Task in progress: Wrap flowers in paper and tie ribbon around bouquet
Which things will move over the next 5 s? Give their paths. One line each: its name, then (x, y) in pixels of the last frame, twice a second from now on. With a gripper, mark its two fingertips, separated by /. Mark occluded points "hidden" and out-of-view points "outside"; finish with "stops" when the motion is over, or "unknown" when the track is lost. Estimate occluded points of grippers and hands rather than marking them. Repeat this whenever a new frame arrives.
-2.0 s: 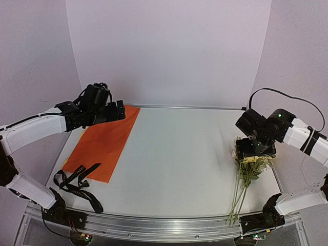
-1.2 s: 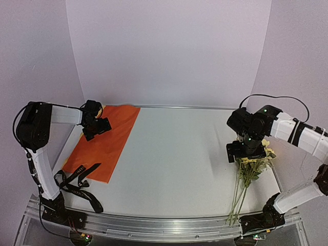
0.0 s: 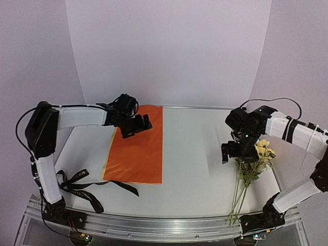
orange and yellow wrapping paper: (137, 147) (137, 147) (137, 147) (138, 147) (140, 145) (143, 143) (141, 142) (140, 142) (141, 141) (129, 137) (121, 136)
robot's left gripper: (134, 135)/(151, 128) (101, 154)/(118, 146) (109, 155)/(120, 149) (108, 156)/(120, 150) (113, 157)/(120, 153) (118, 148)/(118, 148) (112, 142)/(119, 139) (112, 155)/(123, 149) (117, 153)/(123, 150) (118, 130)/(118, 130) (143, 103)/(143, 103)
robot's right gripper: (223, 162)/(245, 162) (216, 166)/(237, 167) (210, 167)/(230, 170) (194, 166)/(211, 170) (179, 167)/(191, 170) (169, 169)/(175, 171) (164, 168)/(168, 170) (163, 168)/(167, 170) (162, 168)/(166, 170) (152, 165)/(156, 167) (151, 160)/(162, 168)

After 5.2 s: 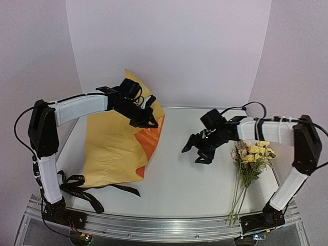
orange and yellow wrapping paper: (121, 137) (130, 155) (139, 163) (145, 164) (145, 163) (147, 160) (151, 157) (149, 153) stops
black printed ribbon: (88, 190) (87, 196) stops
robot's left gripper: (158, 127)/(158, 127) (187, 157)/(187, 157) (175, 162)/(186, 166) (131, 146)/(145, 143) (134, 147)/(147, 145) (154, 136)/(164, 134) (169, 136)/(180, 134) (170, 129)/(181, 127) (115, 130)/(130, 121) (88, 170)/(99, 153) (95, 174)/(102, 160)
robot's right gripper: (182, 152)/(194, 162) (202, 154)/(218, 163) (196, 152)/(212, 162) (192, 161)/(207, 171) (191, 173)/(203, 182) (194, 180)/(198, 183) (196, 181)/(196, 181) (185, 175)/(185, 175) (188, 178)/(188, 178) (187, 178)/(188, 178) (187, 176)/(187, 176)

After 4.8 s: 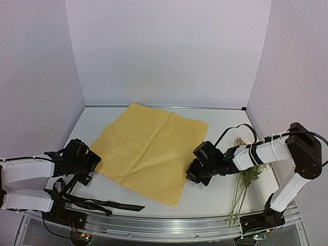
orange and yellow wrapping paper: (149, 152) (152, 151) (156, 151) (159, 150) (159, 150) (159, 150) (159, 150) (159, 150) (159, 150) (160, 153) (160, 160)
bunch of yellow and pink flowers: (249, 168) (249, 168) (249, 168) (249, 168) (249, 168) (249, 168) (249, 167) (248, 164) (244, 151) (239, 139) (228, 131)
robot's left gripper: (91, 177)/(100, 160) (101, 170)/(104, 163) (108, 162)/(109, 160) (109, 157)/(110, 156) (105, 156)/(108, 153) (99, 154)/(110, 145) (102, 145)/(114, 137) (153, 144)/(165, 140) (167, 155)/(180, 154) (173, 166)/(184, 167) (171, 173)/(183, 174)
robot's right gripper: (187, 177)/(187, 177) (190, 181)/(190, 181) (192, 182)/(192, 182) (195, 174)/(214, 182) (233, 173)/(254, 177) (235, 182)/(255, 186) (235, 188)/(242, 191) (236, 187)/(237, 187) (235, 174)/(236, 174) (231, 163)/(232, 163) (222, 154)/(223, 154)

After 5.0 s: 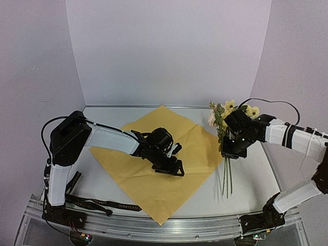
bunch of yellow and pink flowers: (231, 133) (192, 114) (167, 121) (165, 123) (163, 125) stops
robot's left gripper: (171, 173)/(183, 175) (126, 139)/(138, 134) (113, 153)/(124, 148) (113, 157)/(124, 152) (113, 157)/(123, 152) (102, 145)/(113, 137) (106, 158)/(118, 151) (111, 161)/(123, 155) (104, 160)/(116, 154) (104, 161)/(116, 156) (104, 156)/(116, 151)
robot's right gripper: (223, 155)/(224, 155) (185, 133)/(186, 134) (160, 138)/(161, 139) (157, 139)/(159, 140) (156, 139)/(165, 142) (166, 137)/(176, 139) (180, 200)/(189, 186) (169, 227)/(170, 209) (159, 227)/(160, 215) (158, 220)/(158, 218) (158, 200)/(159, 200)

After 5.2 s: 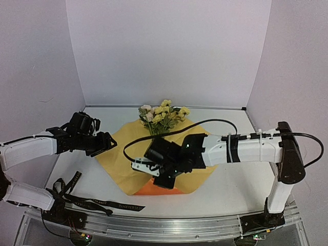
orange and yellow wrapping paper: (160, 155) (161, 150) stops
robot's left gripper: (105, 149)/(116, 144) (110, 146)/(121, 142) (121, 147)/(130, 144) (131, 160)/(138, 158) (135, 159)/(143, 157) (141, 173)/(145, 172) (136, 174)/(140, 174) (137, 169)/(140, 168) (128, 171)/(130, 170) stops
robot's right gripper: (157, 178)/(157, 177) (149, 140)/(149, 140) (160, 131)/(160, 131) (158, 134)/(162, 126) (172, 139)/(182, 132) (169, 168)/(171, 169) (171, 172)/(172, 173) (172, 171)/(173, 172) (176, 172)/(178, 172) (196, 172)/(198, 173) (206, 165)/(213, 174)

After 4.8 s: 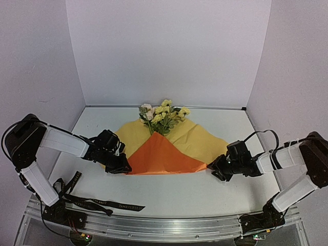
orange and yellow wrapping paper: (161, 148) (161, 148) (161, 148) (163, 149) (167, 152) (167, 152) (167, 153) (167, 154) (168, 156) stops
bunch of yellow and pink flowers: (162, 126) (162, 126) (162, 126) (163, 127) (166, 129) (167, 130) (169, 131) (171, 132) (173, 133) stops
robot's left gripper: (128, 171)/(131, 170) (134, 162)/(138, 161) (157, 158)/(160, 158) (160, 160)/(163, 160) (171, 159)/(174, 159) (185, 170)/(187, 171) (189, 169)/(191, 170) (190, 170)/(192, 171) (194, 158)/(197, 160) (196, 152)/(198, 154) (187, 139)/(194, 144)
robot's right gripper: (208, 166)/(213, 173) (202, 167)/(209, 175) (202, 163)/(206, 168) (208, 167)/(208, 168) (217, 171)/(217, 171) (216, 168)/(216, 168) (210, 164)/(210, 164) (221, 171)/(221, 171) (216, 169)/(216, 169) (216, 168)/(217, 168) (224, 167)/(224, 167)

